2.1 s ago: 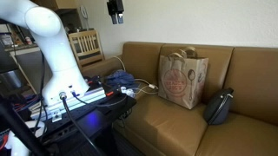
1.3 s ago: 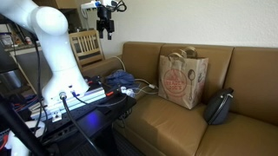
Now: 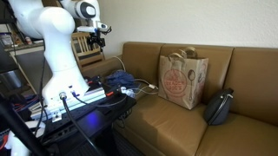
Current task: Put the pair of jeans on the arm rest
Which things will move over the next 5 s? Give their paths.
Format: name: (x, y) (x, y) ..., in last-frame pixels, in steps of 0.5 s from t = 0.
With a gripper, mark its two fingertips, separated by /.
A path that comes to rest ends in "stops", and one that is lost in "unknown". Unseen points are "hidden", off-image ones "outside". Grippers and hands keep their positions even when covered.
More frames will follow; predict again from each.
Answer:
gripper: (102, 51)/(93, 50) (103, 56)/(95, 54) (106, 67)/(99, 65) (109, 74)/(105, 71) (110, 74)/(106, 71) (110, 74)/(107, 71) (113, 75)/(110, 73) (113, 75)/(110, 72) (112, 79)/(109, 77) (113, 80)/(111, 79) (113, 78)/(113, 78)

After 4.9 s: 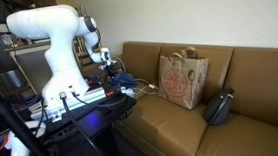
blue jeans: (121, 79) (122, 75) (121, 68) (123, 61) (124, 56) (130, 50) (136, 47) (140, 48) (140, 44) (137, 39) (135, 40)
gripper: (113, 79)/(112, 79) (117, 63)/(116, 62) (119, 44)/(119, 42) (122, 29)/(121, 27) (123, 26)/(122, 24) (129, 8)/(129, 6) (137, 3)/outside (138, 9)/(139, 6) (137, 6)/(137, 2) outside outside

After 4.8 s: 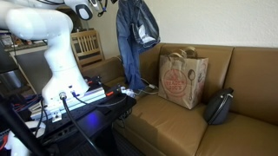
blue jeans: (136, 38) (134, 44) (132, 47) (134, 50) (137, 53) (140, 55) (146, 52) (153, 47) (139, 43) (132, 48) (132, 56)
gripper: outside outside (124, 2)/outside (128, 11)/(130, 9) (130, 10)/(132, 10) (142, 15)/(144, 16) (156, 6)/(158, 8) outside outside outside outside

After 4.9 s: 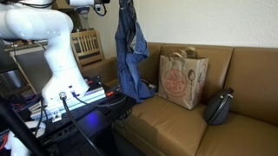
blue jeans: (132, 55) (131, 58) (129, 61) (125, 67) (120, 70) (116, 73) (111, 78) (109, 81) (110, 76) (112, 76) (112, 74)
gripper: outside (128, 7)/(130, 8) (124, 20)/(126, 21) (120, 29)/(122, 30) (106, 30)/(108, 32) (104, 34)/(106, 35) (85, 49)/(87, 50) (80, 55)/(83, 55) (91, 43)/(93, 43) (91, 47)/(93, 48) (96, 45)/(98, 45)

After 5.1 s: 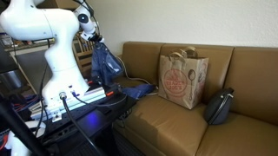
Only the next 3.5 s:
blue jeans: (113, 73) (113, 70) (113, 70) (112, 77) (116, 84) (121, 82) (124, 79) (124, 78)
gripper: (97, 43)/(99, 42) (96, 28)/(98, 27) (95, 33)/(98, 33) (75, 49)/(77, 48) (93, 65)/(94, 64) (113, 57)/(114, 56) (117, 46)/(120, 43) (121, 51)/(128, 48)

